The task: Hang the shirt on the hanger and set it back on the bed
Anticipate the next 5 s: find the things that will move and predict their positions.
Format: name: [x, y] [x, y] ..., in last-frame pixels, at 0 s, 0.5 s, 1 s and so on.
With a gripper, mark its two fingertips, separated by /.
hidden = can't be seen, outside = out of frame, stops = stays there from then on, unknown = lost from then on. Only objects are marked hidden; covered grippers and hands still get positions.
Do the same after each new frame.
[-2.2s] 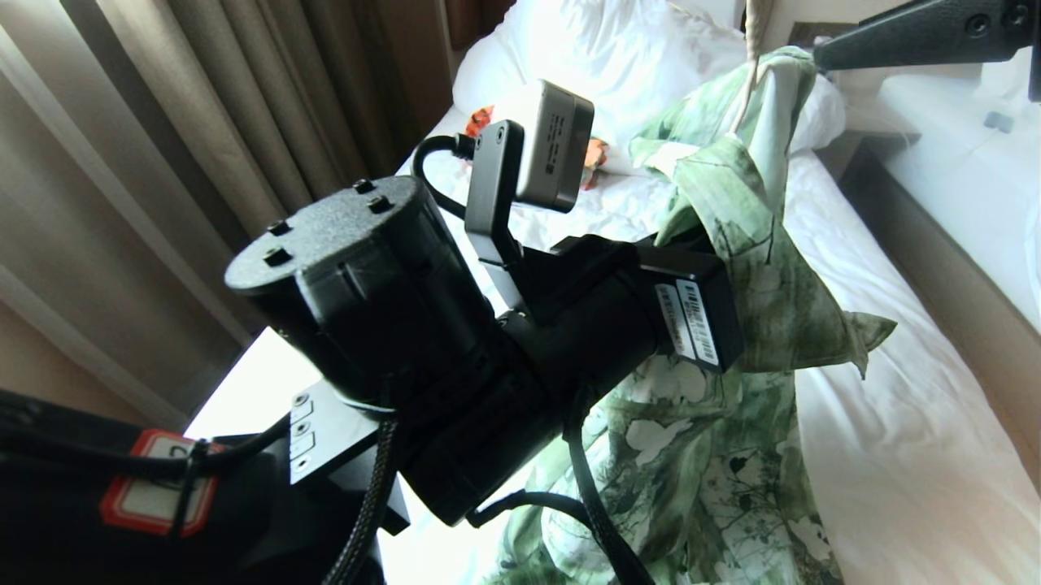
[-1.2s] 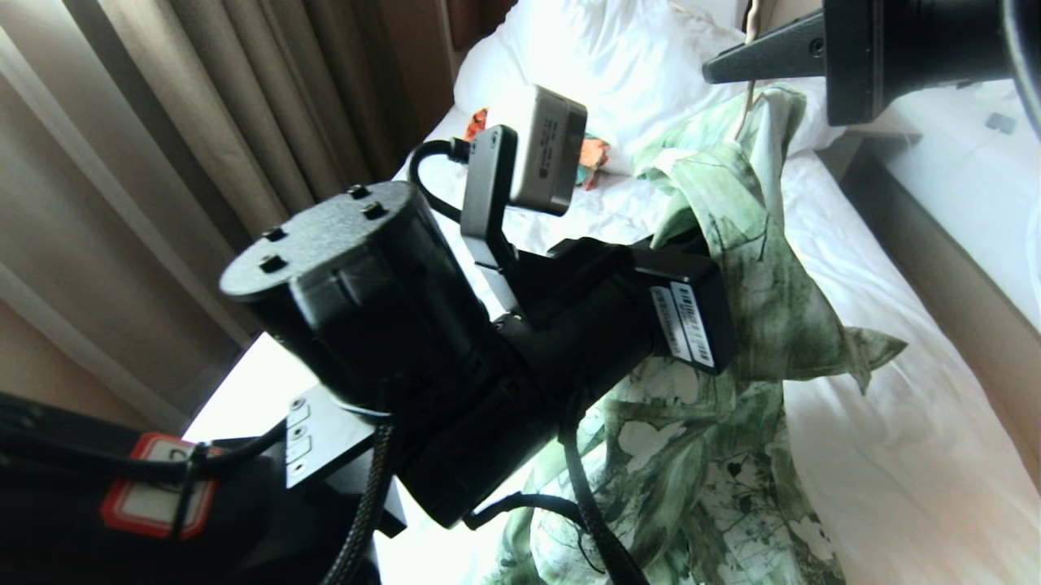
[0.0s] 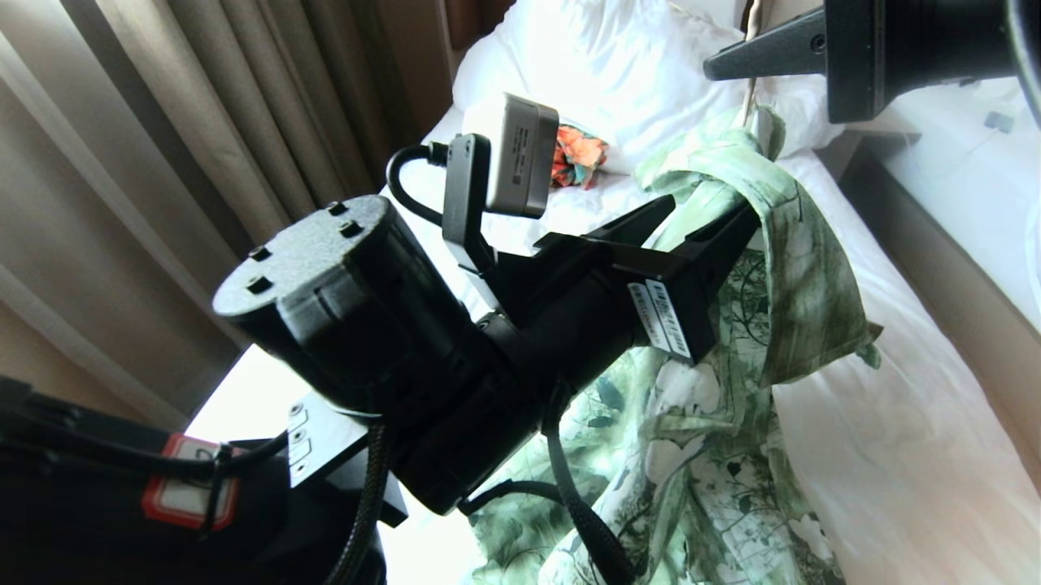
green floral shirt: [686, 406] [686, 406] [684, 406] [684, 405] [695, 377] [687, 328] [673, 296] [676, 285] [690, 289] [706, 281] [719, 264]
thin metal hanger: [740, 150] [745, 145] [749, 144] [755, 141] [775, 107] [778, 63] [780, 45] [788, 59] [799, 84] [810, 99] [821, 103]
robot's left gripper: [669, 205]/[748, 211] [602, 171]/[725, 169] [441, 137]/[537, 110] [336, 172]/[372, 154] [357, 137]/[358, 137] [347, 129]/[348, 129] [329, 114]/[330, 114] [319, 106]/[320, 105] [312, 100]/[313, 100] [308, 98]/[309, 97] [375, 155]/[376, 155]
robot's right gripper: [708, 42]/[710, 41] [722, 24]/[724, 23] [733, 18]/[735, 17] [740, 22]/[742, 21] [782, 8]/[784, 7] outside outside outside outside outside outside

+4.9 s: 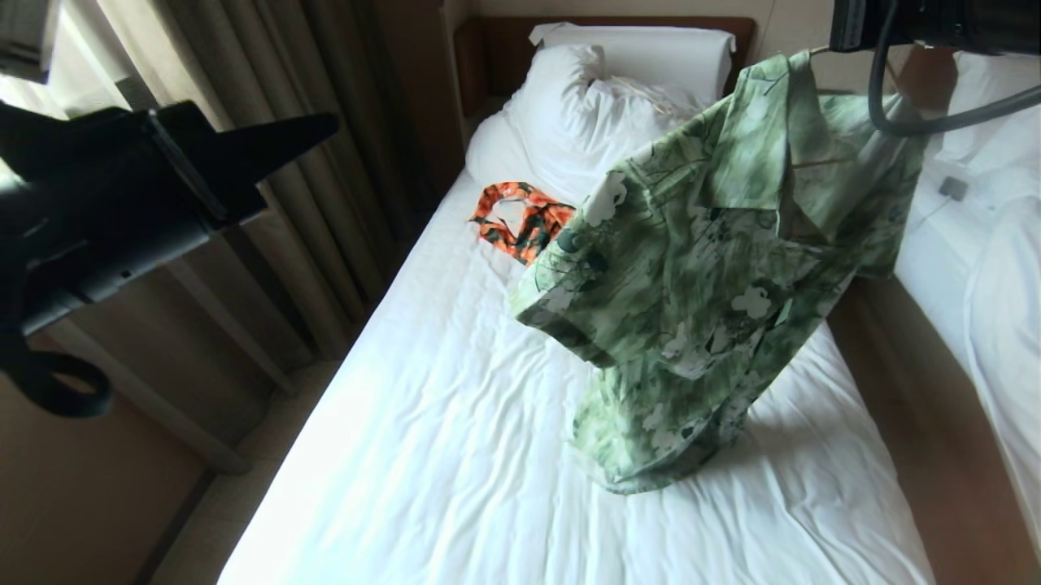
green floral shirt: [719, 263] [720, 268] [722, 272] [720, 276] [719, 279] [719, 277] [730, 269] [735, 264] [735, 268] [712, 270] [697, 274]
thin metal hanger: [821, 101] [821, 110] [821, 119] [819, 126] [817, 131] [822, 126] [848, 116] [855, 108] [844, 115] [792, 123] [768, 129]
robot's left gripper: [339, 129]/[341, 129] [484, 239]/[496, 241] [521, 308]/[581, 342] [513, 294]/[590, 329] [525, 285]/[575, 305] [531, 279]/[532, 280] [471, 262]/[472, 262] [466, 260]/[468, 260] [450, 245]/[474, 252] [383, 208]/[447, 223] [376, 201]/[400, 205]
robot's right gripper: outside [824, 6]/[827, 6] [833, 17]/[836, 17] [830, 22]/[833, 22] [826, 29]/[829, 28] [833, 25]/[836, 24] [873, 5]/[876, 4] outside [868, 5]/[871, 4] [820, 26]/[823, 26] [775, 40]/[777, 40]

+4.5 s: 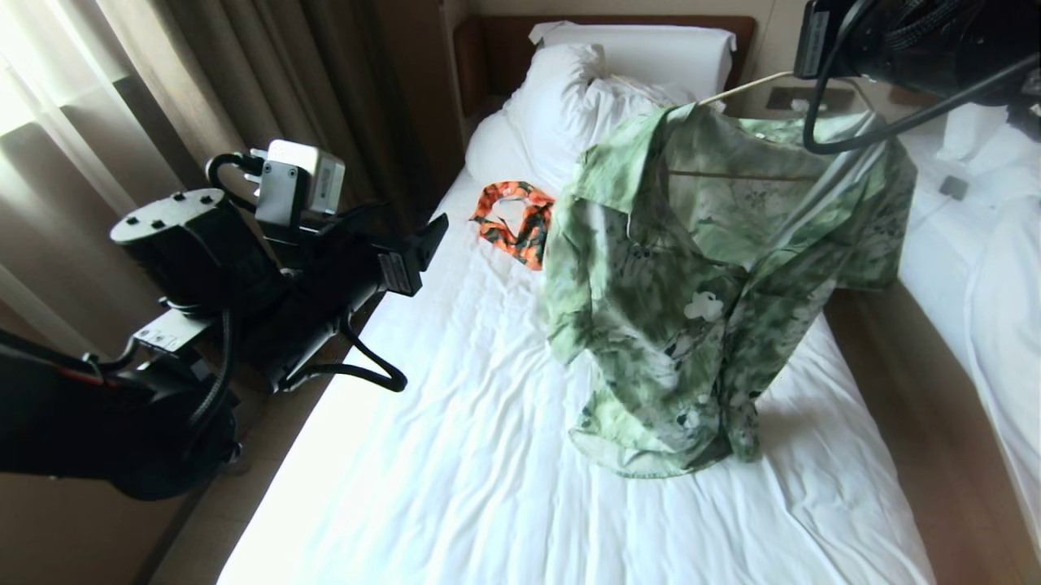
green floral shirt: [711, 270] [696, 274] [680, 279] [678, 277] [677, 273] [677, 276] [672, 282] [652, 284] [643, 292] [635, 292] [634, 294]
thin metal hanger: [789, 123] [766, 130] [743, 136] [738, 133] [736, 129] [737, 131] [726, 141] [713, 149] [703, 163] [708, 169] [706, 172]
robot's left gripper: [378, 207]/[444, 222] [381, 201]/[394, 203] [485, 236]/[486, 237] [568, 262]/[600, 264] [570, 237]/[641, 239] [569, 214]/[654, 211] [596, 207]/[633, 205] [659, 149]/[663, 148] [697, 150]/[701, 150] [604, 177]/[607, 177] [592, 156]/[595, 157]
robot's right gripper: [817, 25]/[820, 25] [773, 40]/[776, 40] [759, 39]/[762, 39] [754, 27]/[757, 27] [754, 24]/[757, 24] [758, 25]/[760, 25] [744, 39]/[747, 39] [729, 47]/[732, 47] [716, 58]/[718, 58] [727, 65]/[730, 64] [721, 67]/[724, 67]

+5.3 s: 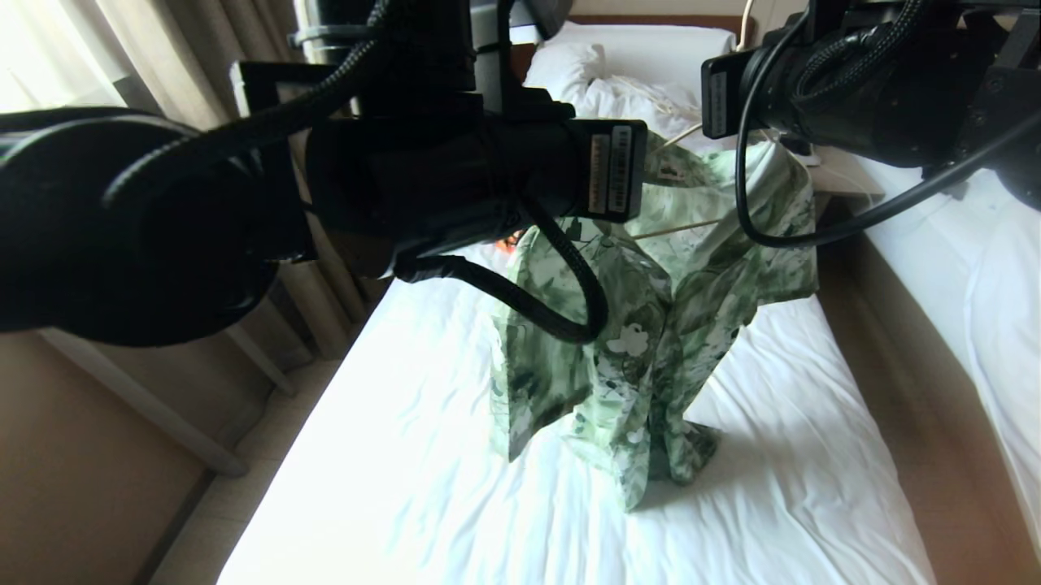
green floral shirt: [638, 296] [641, 304] [643, 309] [641, 303] [641, 291] [644, 280] [655, 285] [650, 288] [649, 272] [652, 247] [655, 221]
thin metal hanger: [706, 172] [704, 174] [703, 175] [705, 165] [700, 147] [704, 128] [720, 137] [709, 150] [711, 129] [720, 90] [729, 51]
robot's left gripper: [619, 154]/[623, 155] [687, 174]/[691, 174] [678, 173]/[711, 178] [622, 196]/[709, 210] [540, 200]/[579, 205] [577, 246]/[579, 246] [707, 287]/[709, 288] [705, 280]/[707, 280] [548, 278]/[549, 279] [409, 329]/[411, 329] [312, 361]/[313, 361]
robot's right gripper: [718, 67]/[721, 66] [713, 68]/[716, 67] [713, 68]/[716, 68] [726, 52]/[728, 52] [725, 32]/[728, 31] [731, 12]/[733, 12] [745, 25]/[748, 25] [731, 59]/[733, 59] outside outside outside

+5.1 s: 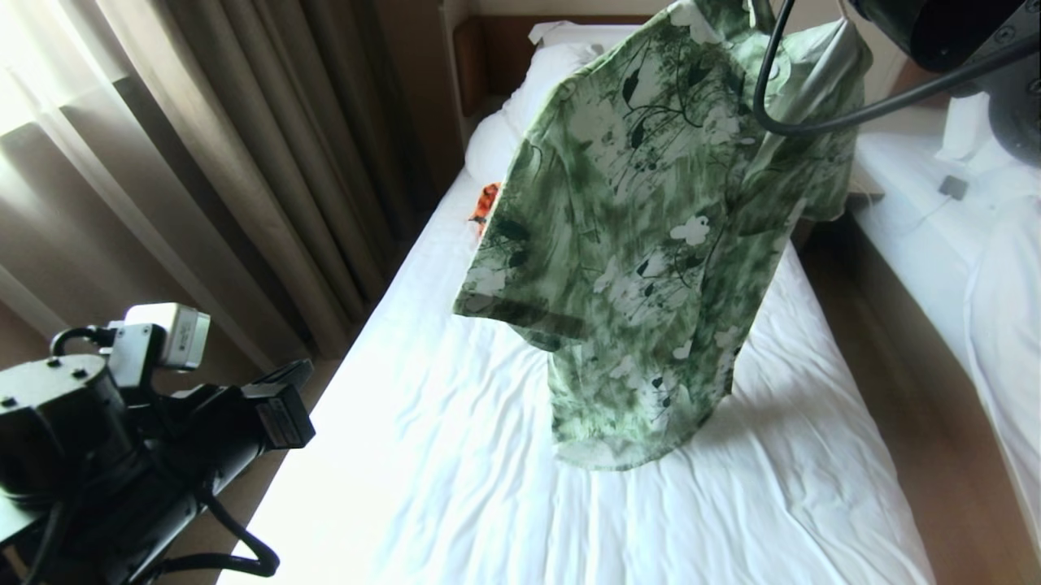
green floral shirt: [656, 215] [680, 197] [690, 190] [694, 187] [693, 192] [687, 210] [661, 243] [645, 278] [633, 309] [629, 317] [633, 307]
thin metal hanger: [732, 41] [762, 13] [776, 2] [783, 0] [781, 2] [778, 26] [731, 93] [696, 157] [675, 190] [673, 203] [685, 196]
robot's left gripper: [299, 368]/[301, 368] [261, 381]/[262, 381] [239, 388]/[241, 388] [232, 392]/[234, 392] [241, 374]/[243, 374] [336, 293]/[338, 293] [522, 263]/[524, 264] [628, 252]/[663, 257] [624, 245]/[702, 254] [620, 221]/[711, 240] [611, 231]/[702, 251]
robot's right gripper: outside outside outside outside outside outside outside [710, 61]/[712, 61] [677, 118]/[679, 118] [684, 138]/[686, 138] [693, 126]/[695, 126]

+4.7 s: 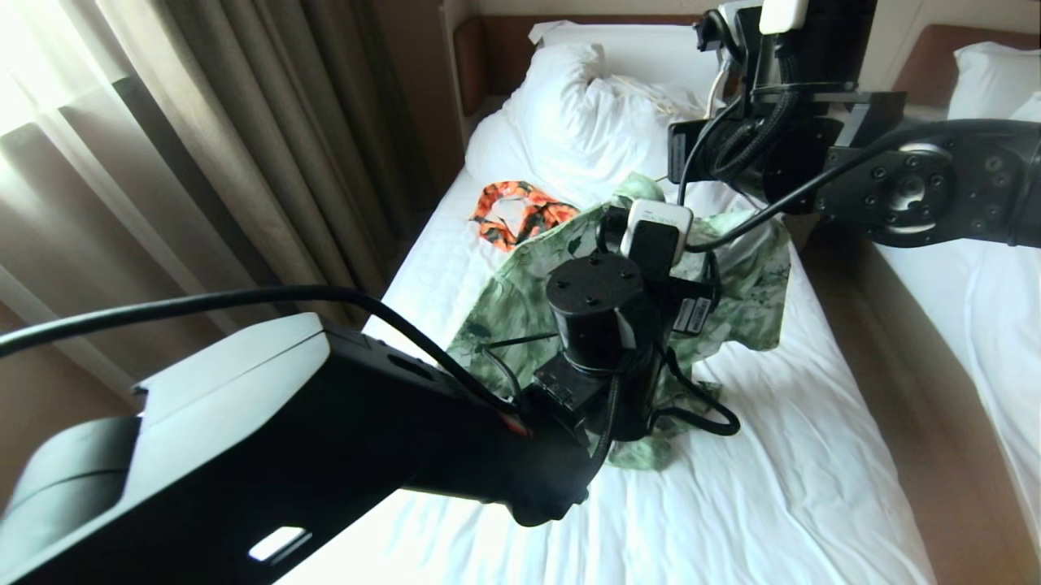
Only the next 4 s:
green floral shirt: [631, 309] [634, 306] [634, 304] [632, 300] [603, 294] [594, 300] [599, 322] [616, 347] [632, 372]
thin metal hanger: [683, 198] [687, 194] [690, 193] [693, 190] [687, 192] [677, 201] [657, 219] [641, 239] [625, 259]
robot's left gripper: [617, 236]/[707, 257] [607, 220]/[690, 239] [630, 221]/[643, 224] [566, 229]/[568, 229] [430, 230]/[431, 230] [402, 248]/[409, 248] [379, 281]/[438, 290] [378, 301]/[456, 312] [314, 344]/[361, 345]
robot's right gripper: [690, 129]/[692, 129] [694, 123]/[696, 123] [695, 123]/[697, 123] [707, 119]/[709, 118] [714, 114]/[716, 114] [704, 123]/[707, 123] [685, 142]/[687, 142] [663, 162]/[665, 162] [649, 192]/[651, 192]

